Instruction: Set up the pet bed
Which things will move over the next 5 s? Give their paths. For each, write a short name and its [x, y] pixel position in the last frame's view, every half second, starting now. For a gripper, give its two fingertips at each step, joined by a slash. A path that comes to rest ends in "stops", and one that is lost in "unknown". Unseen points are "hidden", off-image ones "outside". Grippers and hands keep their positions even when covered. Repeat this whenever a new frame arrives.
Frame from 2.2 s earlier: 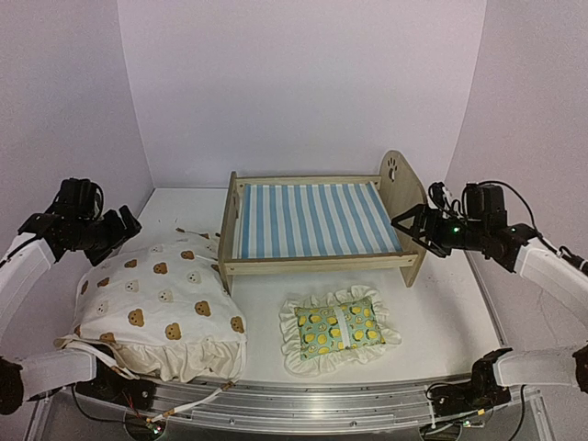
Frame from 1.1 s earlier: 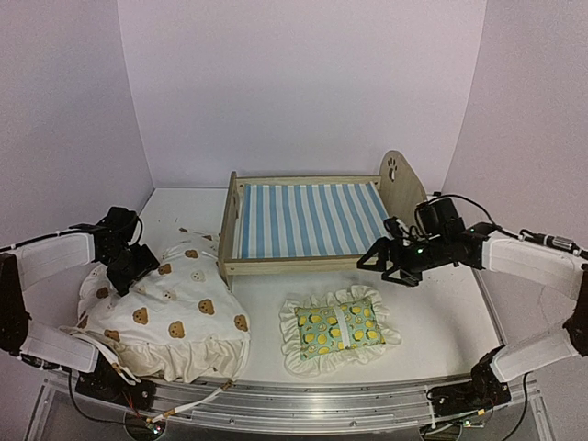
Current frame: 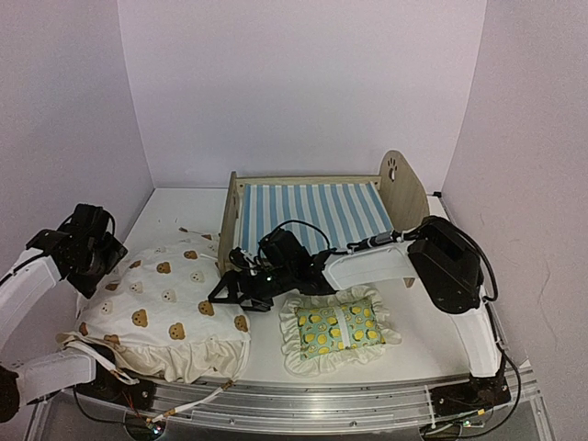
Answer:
white bear-print cushion: [164, 308] [148, 305] [135, 301] [175, 279] [231, 254] [269, 262] [276, 264] [281, 263] [292, 223] [301, 150] [306, 112]
robot's left gripper: [92, 283]/[116, 253] [64, 288]/[83, 250] [58, 278]/[78, 240] [66, 223]/[94, 193] [113, 231]/[141, 212] [152, 277]/[177, 258] [186, 317]/[212, 302] [207, 296]/[208, 296] [226, 192]/[226, 192] [259, 97]/[260, 96] [253, 50]/[255, 49]
robot's right gripper: [211, 301]/[234, 308] [206, 300]/[207, 300] [152, 255]/[152, 255] [174, 205]/[174, 205] [273, 175]/[273, 175] [323, 206]/[323, 206] [345, 224]/[345, 224] [347, 229]/[347, 229] [369, 182]/[369, 182] [383, 128]/[383, 128] [382, 88]/[382, 88]

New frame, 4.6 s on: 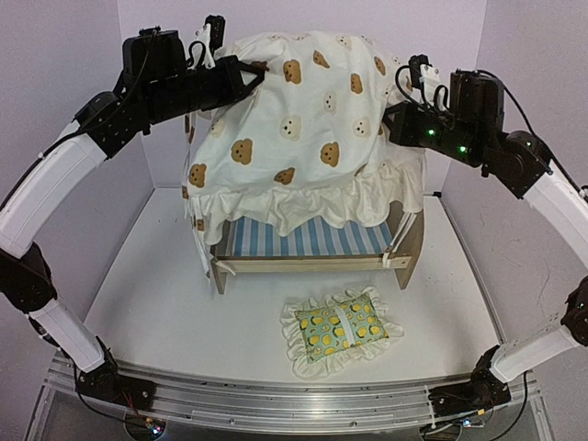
white bear-print cushion: [303, 130] [307, 106] [312, 91] [317, 78] [311, 121] [306, 164] [301, 201] [299, 206] [299, 206] [301, 204] [303, 202]
robot's left gripper: [261, 76]/[263, 75] [250, 52]/[252, 51] [257, 39]/[258, 38] [255, 20]/[256, 19] [275, 73]/[276, 72] [281, 134]/[282, 133] [262, 149]/[282, 142] [227, 148]/[261, 142] [179, 163]/[216, 156] [174, 197]/[210, 191] [194, 208]/[225, 210]
robot's right gripper: [383, 113]/[383, 113] [377, 82]/[377, 82] [388, 57]/[388, 57] [391, 47]/[391, 47] [380, 118]/[380, 118] [386, 165]/[386, 165] [352, 181]/[385, 183] [281, 204]/[316, 201] [264, 207]/[298, 204] [269, 223]/[284, 220] [279, 193]/[280, 193]

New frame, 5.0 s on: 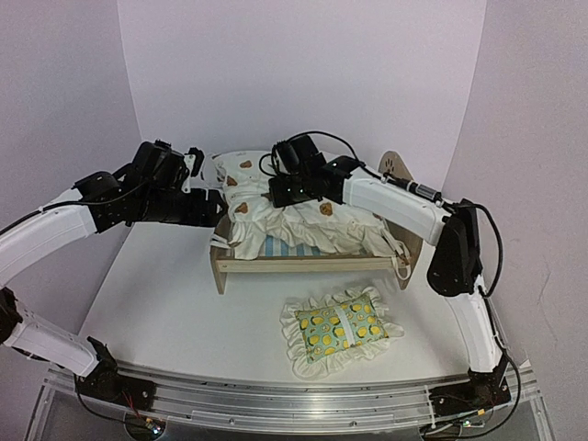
white bear-print cushion: [303, 202] [306, 186] [310, 171] [309, 174] [308, 177] [308, 179] [309, 181] [310, 186] [308, 190] [306, 193] [304, 195]
robot's left gripper: [194, 208]/[225, 210] [200, 205]/[227, 212] [213, 213]/[237, 219] [238, 218]/[258, 225] [246, 213]/[259, 219] [252, 208]/[261, 214] [249, 202]/[249, 202] [225, 195]/[225, 195] [202, 210]/[225, 221] [203, 210]/[228, 217] [219, 231]/[238, 238]
robot's right gripper: [279, 193]/[280, 193] [287, 140]/[287, 140] [311, 124]/[312, 124] [312, 137]/[312, 137] [310, 137]/[310, 137] [309, 138]/[309, 138] [308, 144]/[308, 144] [306, 153]/[306, 153] [302, 160]/[302, 160] [295, 163]/[295, 163] [289, 166]/[289, 166]

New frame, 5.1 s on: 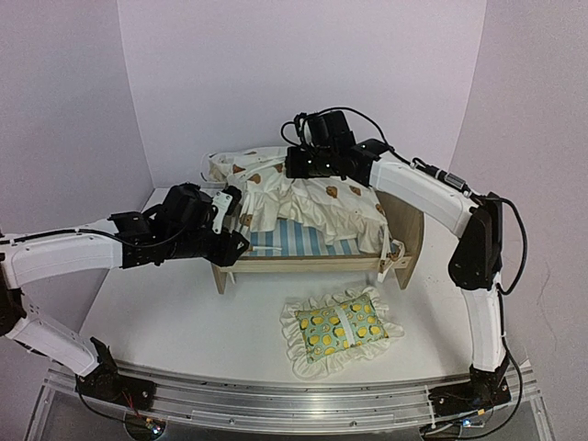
white bear-print cushion: [304, 195] [304, 195] [304, 195] [304, 195] [304, 195] [304, 195] [302, 200] [300, 204] [295, 205] stops
robot's left gripper: [229, 238]/[247, 246] [240, 241]/[254, 247] [239, 241]/[257, 247] [234, 234]/[256, 242] [245, 234]/[252, 237] [249, 233]/[250, 234] [241, 232]/[245, 232] [236, 225]/[245, 225] [240, 249]/[271, 251] [204, 231]/[241, 233] [210, 244]/[233, 246]
robot's right gripper: [289, 164]/[289, 164] [289, 164]/[289, 164] [289, 165]/[289, 165] [289, 165]/[289, 165] [289, 165]/[289, 165] [289, 165]/[289, 165] [283, 176]/[283, 176] [280, 185]/[280, 184] [277, 202]/[277, 202] [274, 202]/[274, 202] [272, 216]/[278, 215]

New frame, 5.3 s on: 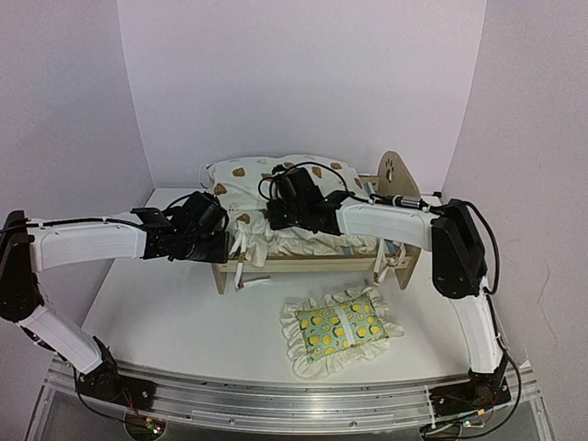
white bear-print cushion: [294, 206] [294, 206] [297, 202] [300, 197] [301, 192] [303, 189] stops
wooden pet bed with striped base: [318, 222] [318, 222] [319, 218] [320, 214] [321, 210] stops
ruffled lemon-print pillow: [341, 330] [341, 330] [341, 330] [341, 330] [341, 330] [342, 330] [352, 335] [357, 337] stops
robot's left gripper: [206, 247]/[226, 248] [215, 248]/[217, 249] [216, 241]/[219, 241] [216, 227]/[219, 227] [217, 220]/[220, 220] [217, 214]/[220, 214] [216, 213]/[219, 213] stops
robot's right gripper: [273, 211]/[284, 209] [288, 213]/[312, 208] [289, 289]/[306, 277] [259, 311]/[271, 297] [236, 284]/[247, 274] [233, 269]/[245, 258] [250, 288]/[262, 274] [239, 262]/[247, 253] [234, 256]/[243, 248] [225, 255]/[236, 246] [228, 250]/[233, 246]

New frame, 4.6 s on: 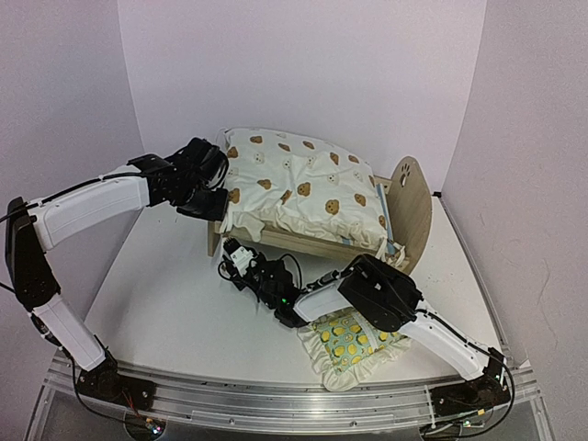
white bear-print cushion: [303, 186] [303, 186] [303, 188] [302, 193] [302, 198] [303, 202] [304, 205] stops
wooden pet bed with striped base: [322, 206] [323, 206] [323, 208] [322, 212] [322, 216] [324, 220] [324, 223] stops
ruffled lemon-print pillow: [357, 337] [360, 337] [364, 337] [367, 336] [369, 335] [371, 335] [371, 334] [371, 334] [369, 335] stops
robot's left gripper: [216, 209]/[219, 210] [215, 209]/[218, 210] [215, 210]/[218, 211] [213, 223]/[217, 224] [214, 226]/[217, 226] [218, 232]/[221, 232] [219, 244]/[222, 244] [204, 236]/[229, 238] [195, 277]/[214, 277] [211, 291]/[221, 290] [206, 303]/[218, 301]
robot's right gripper: [225, 255]/[236, 246] [228, 249]/[232, 246] [232, 272]/[232, 272] [233, 290]/[233, 290] [231, 309]/[231, 309] [233, 325]/[233, 325] [237, 326]/[237, 326] [241, 328]/[241, 328] [221, 315]/[221, 315] stops

